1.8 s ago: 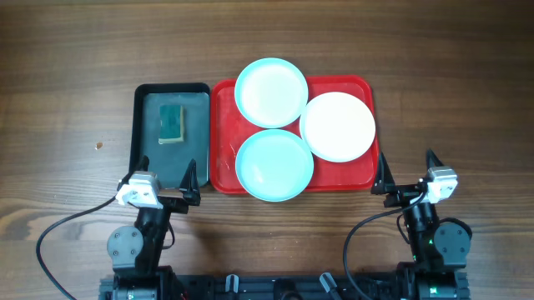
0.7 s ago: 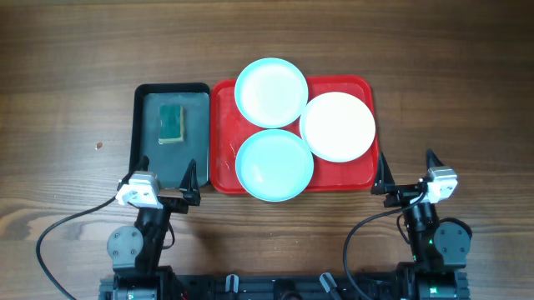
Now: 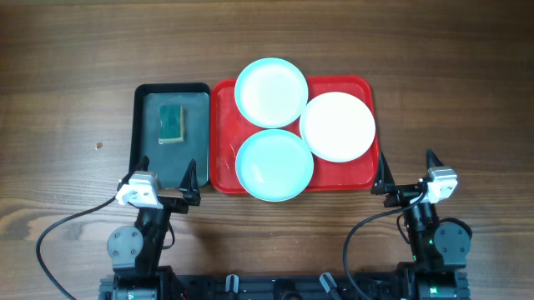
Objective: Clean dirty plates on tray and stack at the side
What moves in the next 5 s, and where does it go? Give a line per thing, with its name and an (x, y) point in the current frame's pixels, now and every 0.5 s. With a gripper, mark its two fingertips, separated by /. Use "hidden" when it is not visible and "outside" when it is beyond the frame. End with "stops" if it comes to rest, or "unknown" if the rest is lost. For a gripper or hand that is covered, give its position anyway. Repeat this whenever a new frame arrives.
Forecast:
robot's left gripper: (149, 157)/(192, 161) (149, 157)/(192, 161) (151, 154)/(194, 160) (139, 124)/(180, 116) (177, 124)/(185, 121) (155, 145)/(167, 140) (158, 152)/(170, 145) (157, 151)/(171, 143) stops
robot's right gripper: (383, 154)/(427, 151) (383, 154)/(427, 151) (380, 154)/(421, 151) (378, 108)/(420, 108) (348, 116)/(366, 117) (311, 152)/(325, 150) (297, 150)/(331, 144) (309, 155)/(325, 152) (310, 159)/(322, 158) (315, 161)/(315, 161) (306, 171)/(315, 173)

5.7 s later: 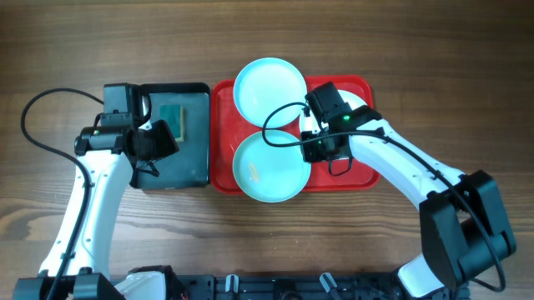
robot's left gripper: (154, 150)/(173, 142) (154, 150)/(173, 142) (154, 150)/(173, 141) (161, 113)/(174, 110) (164, 123)/(177, 121) (164, 125)/(177, 123) (173, 126)/(173, 126) (166, 126)/(166, 126) stops
robot's right gripper: (307, 153)/(314, 152) (307, 159)/(311, 158) (308, 160)/(309, 160) (308, 160)/(309, 160) (308, 160)/(308, 160) (308, 160)/(308, 160) (307, 158)/(307, 158) (307, 158)/(307, 158) (301, 159)/(312, 157) (297, 160)/(315, 158) (300, 164)/(314, 162)

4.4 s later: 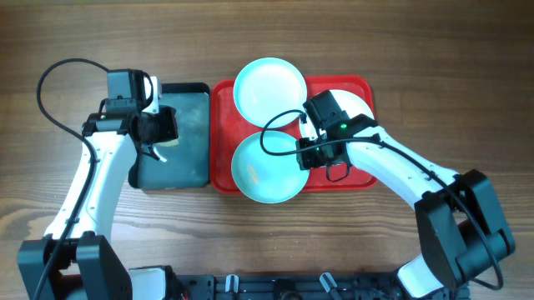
green and yellow sponge: (167, 128) (167, 128) (167, 128) (169, 128) (170, 129) (172, 129) (173, 129) (200, 135) (234, 142) (250, 147) (247, 150)
teal plate: (270, 167) (270, 167) (269, 167) (270, 163) (270, 161) (270, 158) (270, 156) stops
robot's left gripper: (166, 126)/(166, 126) (166, 125)/(166, 125) (166, 126)/(166, 126) (169, 126)/(169, 126) (171, 128)/(172, 128) (172, 128)/(172, 128) (172, 128)/(172, 128) (192, 126)/(192, 126) (251, 147)/(252, 147) (254, 147)/(254, 147) (245, 149)/(245, 149)
robot's right gripper: (298, 160)/(315, 157) (299, 165)/(317, 162) (301, 159)/(308, 158) (306, 154)/(306, 154) (308, 158)/(308, 158) (307, 157)/(308, 157) (307, 159)/(307, 160) (303, 151)/(312, 151) (299, 157)/(308, 158) (303, 155)/(305, 155) (304, 155)/(304, 155)

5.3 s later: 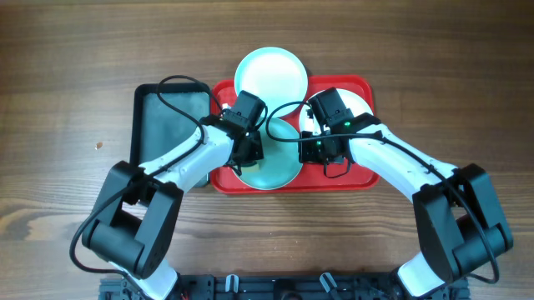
green and yellow sponge: (249, 153) (256, 150) (247, 150) (248, 157) (250, 155) (248, 151) (256, 154) (260, 151) (206, 147) (152, 143) (155, 148)
teal plate: (267, 153) (267, 152) (264, 152) (264, 152) (264, 152) (265, 152) (267, 152) (272, 152) (275, 152) (278, 152) (267, 148)
white plate: (336, 123) (336, 123) (336, 123) (336, 123) (336, 123) (336, 123) (337, 123) (338, 119) (338, 115) (338, 111) (335, 111)
robot's left gripper: (249, 156)/(249, 156) (269, 157)/(269, 157) (249, 157)/(249, 157) (249, 160)/(250, 160) (256, 160)/(256, 160) (247, 155)/(247, 155) (257, 155)/(258, 155) (283, 154)/(283, 154) (232, 139)/(232, 139) (150, 142)/(150, 142) (153, 146)/(153, 146)
robot's right gripper: (304, 155)/(304, 155) (303, 156)/(304, 156) (302, 156)/(302, 156) (301, 156)/(302, 156) (301, 156)/(302, 156) (301, 156)/(301, 156) (301, 156)/(301, 156) (300, 156)/(301, 156) (298, 144)/(318, 145) (310, 156)/(317, 156) (307, 156)/(307, 156)

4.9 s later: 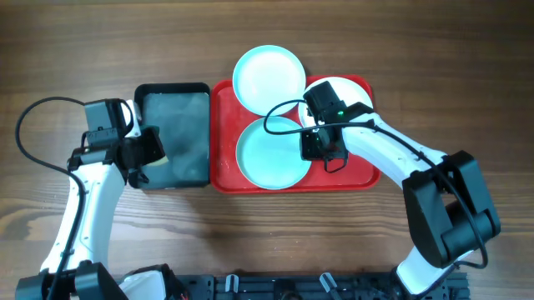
teal plate: (274, 152) (239, 128) (203, 98) (188, 87) (188, 87) (195, 91) (212, 99) (336, 66) (376, 59) (379, 65) (397, 88)
robot's right gripper: (310, 154)/(310, 154) (278, 121)/(278, 121) (231, 79)/(232, 79) (197, 63)/(198, 62) (194, 63)/(195, 63) (194, 63)/(195, 63) (239, 67)/(239, 67) (436, 62)/(436, 62) (408, 62)/(427, 67) (405, 67)/(415, 70) (451, 103)/(451, 104)

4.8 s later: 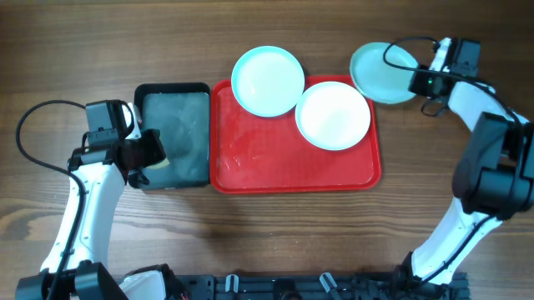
green and yellow sponge: (155, 150) (155, 148) (158, 147) (159, 148) (159, 147) (163, 135) (174, 112) (227, 119) (229, 124) (231, 127) (232, 129)
teal plate: (385, 73) (416, 111) stops
light blue plate: (268, 81) (268, 81) (268, 81) (268, 81) (265, 113) (263, 128) (263, 133) (262, 133) (260, 134) stops
robot's left gripper: (154, 149)/(154, 149) (154, 147)/(154, 147) (156, 146)/(156, 146) (157, 148)/(157, 148) (156, 146)/(157, 146) (157, 146)/(157, 146) (176, 111)/(176, 111) (231, 120)/(231, 120) (233, 124)/(233, 123) (240, 130)/(240, 130) (239, 129)/(239, 129)
robot's right gripper: (424, 82)/(424, 82) (452, 121)/(462, 124) (323, 35)/(360, 38) (297, 66)/(309, 62) (296, 100)/(296, 100) (292, 126)/(300, 124) (288, 112)/(296, 109) (293, 117)/(294, 116) (292, 113)/(296, 112) (284, 116)/(289, 114) (284, 116)/(288, 115)

